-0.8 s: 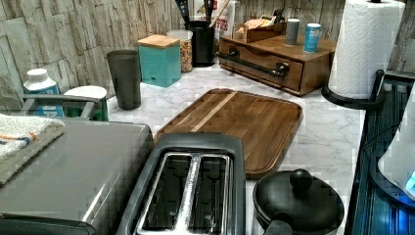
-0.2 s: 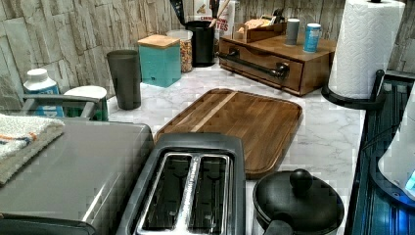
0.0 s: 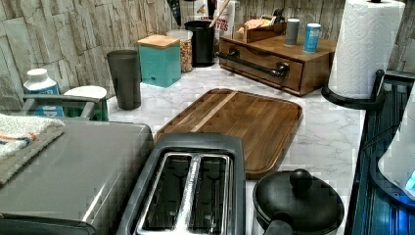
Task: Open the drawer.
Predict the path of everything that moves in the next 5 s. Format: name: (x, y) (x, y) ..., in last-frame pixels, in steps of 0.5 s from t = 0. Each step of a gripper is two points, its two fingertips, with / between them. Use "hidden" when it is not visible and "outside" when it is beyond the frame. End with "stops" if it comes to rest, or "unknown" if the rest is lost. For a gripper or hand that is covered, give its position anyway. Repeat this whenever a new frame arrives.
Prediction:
black robot gripper: (180, 27)/(211, 19) (185, 36)/(213, 27) (205, 47)/(227, 37) (216, 48)/(236, 39) (222, 44)/(243, 36) (230, 52)/(249, 42) (234, 60)/(252, 49) (229, 65)/(249, 54) (232, 74)/(251, 64) (232, 78)/(252, 68) (230, 81)/(252, 71)

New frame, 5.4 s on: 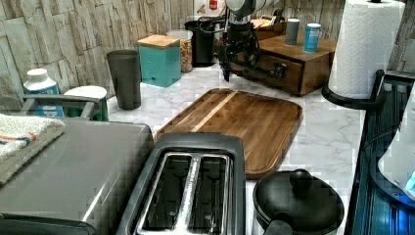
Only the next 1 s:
wooden drawer with black pipe handle: (259, 66) (254, 68) (247, 72)
black robot gripper: (228, 82)/(249, 71) (217, 83)/(240, 74) (204, 89)/(228, 78)

